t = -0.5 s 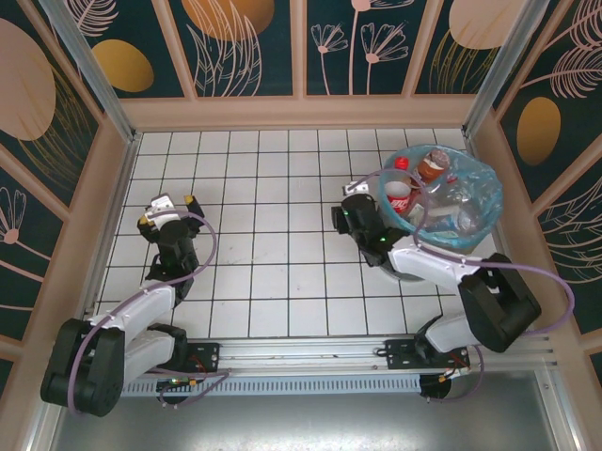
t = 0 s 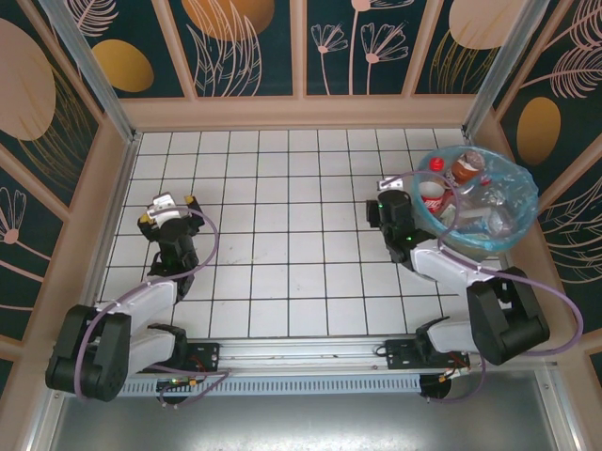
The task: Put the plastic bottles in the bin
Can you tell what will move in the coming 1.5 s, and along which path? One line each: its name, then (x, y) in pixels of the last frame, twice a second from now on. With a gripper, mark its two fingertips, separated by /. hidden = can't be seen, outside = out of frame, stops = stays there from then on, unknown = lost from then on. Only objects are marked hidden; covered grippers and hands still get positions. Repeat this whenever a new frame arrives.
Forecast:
bin with blue liner: (468, 212) (493, 215) (508, 217) (521, 219)
robot's right gripper: (375, 201)/(392, 200) (399, 202)/(417, 203) (405, 203)/(427, 204) (407, 202)/(438, 207)

